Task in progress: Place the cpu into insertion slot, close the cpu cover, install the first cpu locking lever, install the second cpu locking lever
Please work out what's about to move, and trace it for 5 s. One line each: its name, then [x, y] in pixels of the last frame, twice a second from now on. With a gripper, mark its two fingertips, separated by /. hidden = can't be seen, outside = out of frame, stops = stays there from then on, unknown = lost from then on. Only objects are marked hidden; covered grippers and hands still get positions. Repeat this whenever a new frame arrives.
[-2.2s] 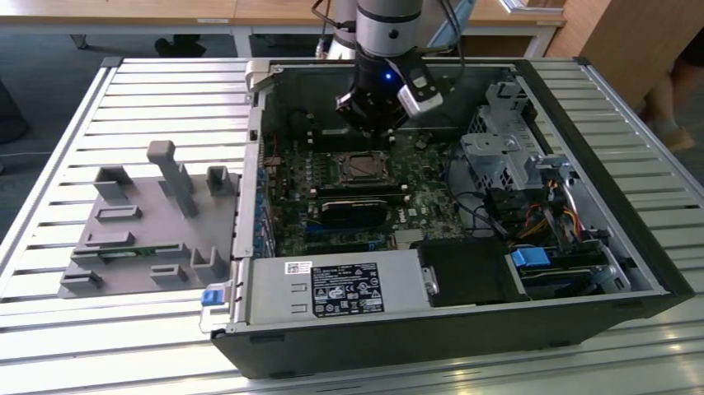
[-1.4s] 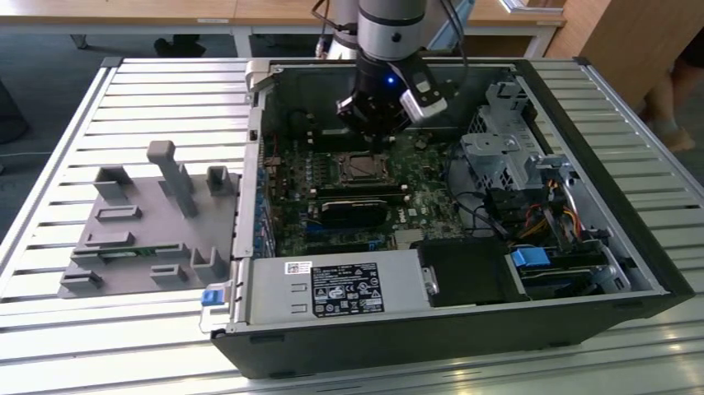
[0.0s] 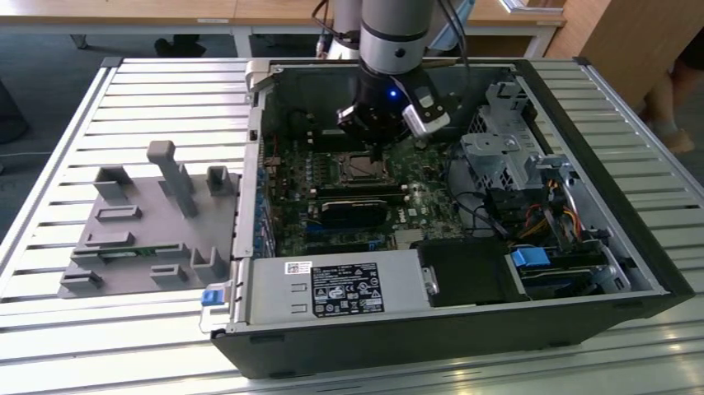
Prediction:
gripper: [375, 165]/[374, 165] [376, 170]/[375, 170] [376, 174]/[376, 174] [377, 177]/[376, 177] [374, 179]/[373, 179] [366, 180]/[366, 180] [360, 181]/[359, 181] [359, 182]/[358, 182] [358, 182]/[358, 182] [355, 182]/[355, 182] [352, 184]/[351, 184]

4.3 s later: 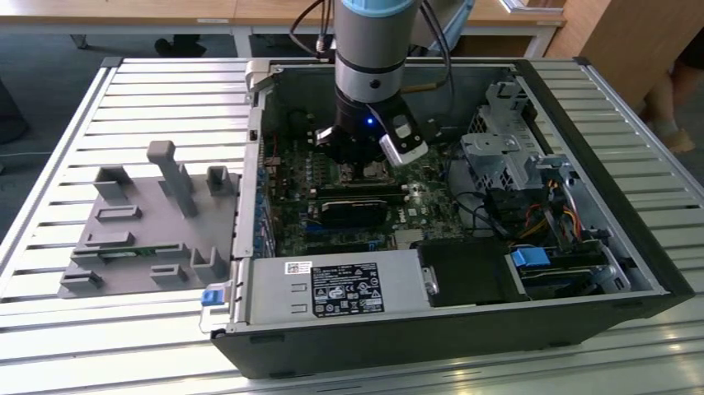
gripper: [357, 182]/[356, 182] [353, 183]/[353, 183] [350, 186]/[350, 186] [349, 188]/[349, 188] [349, 188]/[348, 188] [346, 189]/[346, 189] [344, 189]/[344, 189] stops

